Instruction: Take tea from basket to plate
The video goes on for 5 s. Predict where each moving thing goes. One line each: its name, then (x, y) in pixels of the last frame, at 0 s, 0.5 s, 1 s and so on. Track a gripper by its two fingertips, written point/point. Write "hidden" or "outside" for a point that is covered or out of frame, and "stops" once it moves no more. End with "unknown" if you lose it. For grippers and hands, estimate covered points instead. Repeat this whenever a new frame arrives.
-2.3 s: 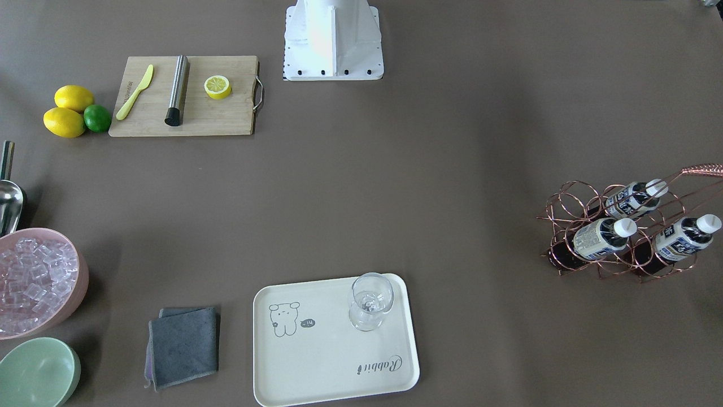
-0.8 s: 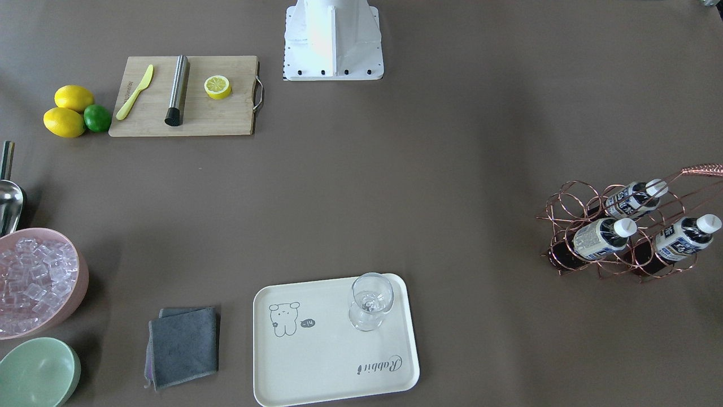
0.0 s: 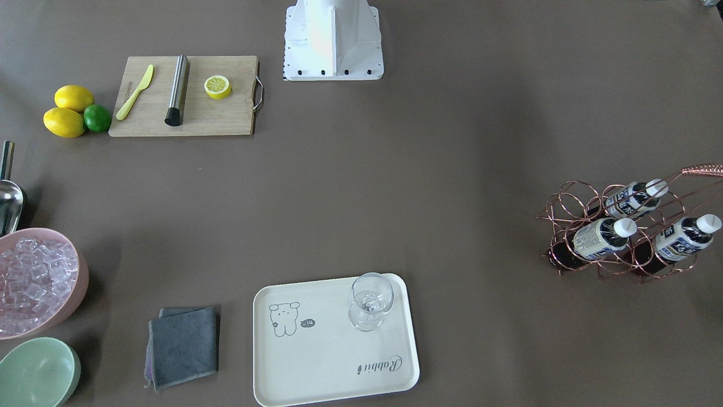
copper wire basket: (627, 226) (627, 226) (627, 226) (627, 226) (627, 226) (627, 226) (627, 226) (627, 226) (627, 226) (636, 218) (644, 211)
tea bottle with white cap: (591, 243) (591, 243) (591, 243) (591, 243) (591, 243) (591, 243) (591, 243) (591, 243) (591, 243) (599, 237) (608, 231)
tea bottle with white cap: (625, 203) (625, 203) (625, 203) (625, 203) (625, 203) (625, 203) (625, 203) (625, 203) (625, 203) (633, 196) (642, 188)
tea bottle with white cap: (674, 244) (674, 244) (674, 244) (674, 244) (674, 244) (674, 244) (674, 244) (674, 244) (674, 244) (684, 237) (693, 231)
robot's left gripper: outside outside/(716, 136) outside/(710, 122) outside outside outside outside outside/(703, 152) (710, 189)/(697, 165) (711, 182)/(705, 171) outside

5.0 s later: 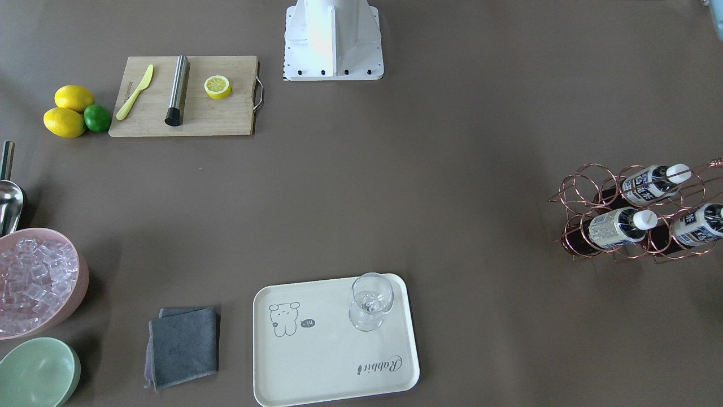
copper wire basket: (644, 210) (646, 223) (627, 220) (603, 226) (533, 210) (462, 194) (395, 177) (350, 162) (328, 152) (328, 149) (329, 145)
tea bottle with white cap: (608, 231) (612, 242) (592, 240) (566, 246) (497, 231) (428, 216) (362, 201) (318, 188) (295, 178) (293, 171) (291, 164)
tea bottle with white cap: (642, 188) (644, 197) (628, 194) (604, 199) (533, 184) (461, 169) (392, 153) (350, 137) (327, 128) stops
tea bottle with white cap: (692, 230) (699, 244) (684, 245) (662, 252) (590, 231) (517, 209) (448, 188) (403, 171) (379, 162) (376, 160) (373, 158)
robot's left gripper: outside outside (720, 181)/(712, 168) (652, 170)/(645, 157) (571, 160)/(565, 149) (490, 144)/(484, 134) (420, 124)/(414, 114) (359, 116)/(353, 106) (326, 116)/(322, 106) stops
robot's right gripper: outside outside outside outside outside (24, 167)/outside (29, 169)/outside (29, 175)/outside (80, 176)/(31, 210) (141, 171)/(93, 209) (197, 164)/(152, 202)

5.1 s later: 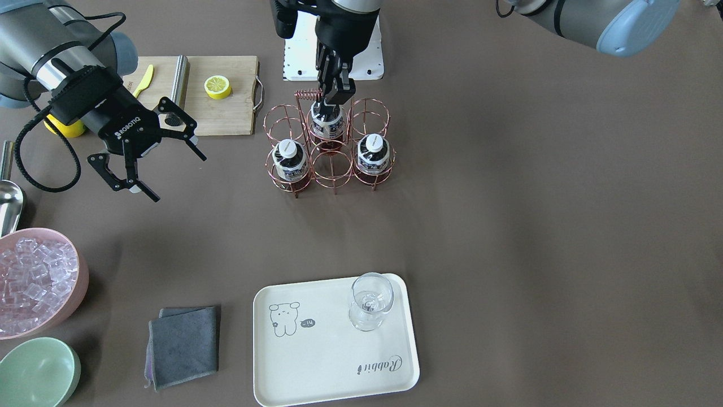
robot's left gripper: (324, 118)/(322, 109) (323, 116)/(321, 107) (324, 116)/(322, 106) (328, 116)/(325, 107) (334, 114)/(332, 105) stops
robot's right gripper: (203, 162)/(158, 200) (246, 140)/(210, 178) (272, 112)/(237, 149) (291, 110)/(257, 146) (294, 120)/(267, 148) (301, 134)/(277, 157) (302, 139)/(278, 161) (303, 138)/(279, 160) (304, 135)/(281, 157) (305, 138)/(283, 158) (303, 142)/(283, 161)

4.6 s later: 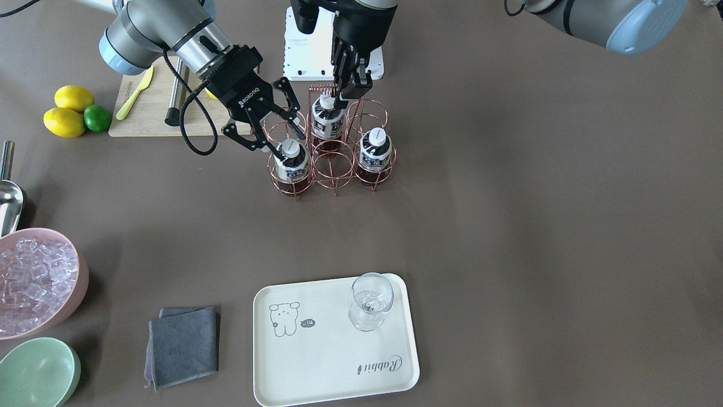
copper wire basket: (332, 145) (332, 145) (332, 145) (331, 146) (330, 147) (331, 146) (333, 145) (336, 144) (346, 162) (386, 179) (469, 195)
tea bottle with white cap: (291, 163) (291, 163) (291, 163) (289, 164) (286, 165) (284, 164) (281, 163) (278, 162) (222, 186) (208, 221) (253, 271)
tea bottle with white cap: (329, 119) (329, 119) (328, 120) (326, 123) (325, 126) (326, 126) (329, 124) (332, 124) (343, 139) (383, 154) (467, 169)
tea bottle with white cap: (375, 154) (375, 154) (375, 154) (374, 154) (374, 154) (375, 155) (377, 157) (379, 159) (393, 172) (438, 187) (527, 204)
robot's left gripper: (339, 112)/(336, 103) (339, 112)/(336, 103) (339, 112)/(336, 103) (339, 112)/(336, 103) (340, 111)/(337, 102) (340, 110)/(337, 101) (340, 109)/(338, 100) (349, 109)/(346, 100) (355, 106)/(352, 96) (381, 109)/(377, 98) (478, 129)/(472, 117)
robot's right gripper: (304, 139)/(284, 158) (303, 143)/(283, 161) (308, 146)/(288, 164) (306, 152)/(293, 164) (300, 152)/(286, 164) (303, 142)/(288, 155) (307, 139)/(291, 152) (291, 136)/(273, 151) (216, 148)/(194, 165) (165, 225)/(139, 244) (219, 319)/(191, 337)

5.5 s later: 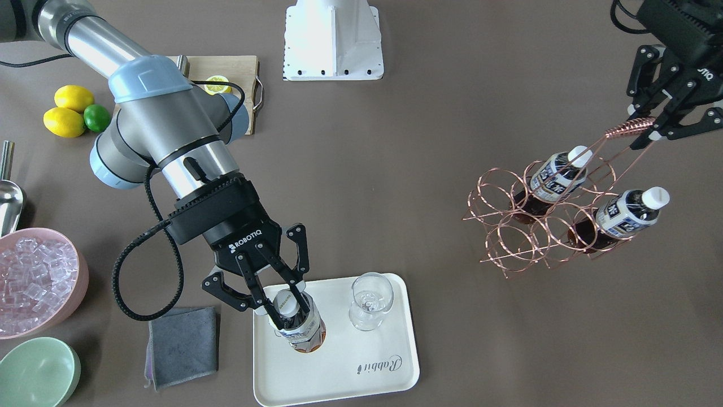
copper wire basket: (554, 211) (597, 217) (641, 224) (665, 232) (674, 242) (681, 250) (680, 250) (679, 249) stops
tea bottle with white cap: (299, 321) (290, 330) (280, 338) (279, 338) (286, 333) (292, 328) stops
tea bottle with white cap: (550, 184) (598, 192) (646, 199) (673, 209) (683, 219) (691, 228) (690, 228) (688, 226) stops
tea bottle with white cap: (617, 220) (657, 229) (697, 238) (716, 250) (718, 265) (721, 277) (721, 277) (721, 274) stops
robot's left gripper: (628, 150)/(618, 138) (709, 157)/(697, 146) outside outside outside outside outside outside outside outside outside
robot's right gripper: (304, 312)/(282, 327) (308, 325)/(287, 338) (283, 343)/(262, 356) (291, 342)/(270, 354) (303, 333)/(283, 344) (305, 332)/(285, 343) (315, 324)/(288, 339) (326, 310)/(272, 340) (315, 302)/(255, 333) (246, 233)/(183, 258) (142, 218)/(76, 230)

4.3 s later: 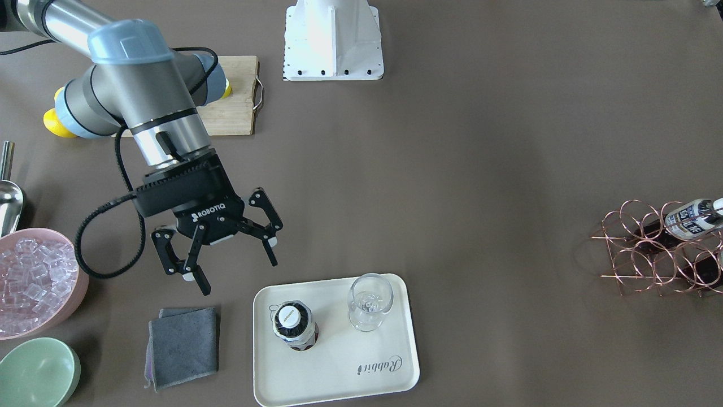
robot's right gripper: (276, 268)/(214, 296) (190, 214)/(126, 231) (66, 217)/(2, 219) outside outside outside outside outside outside outside outside

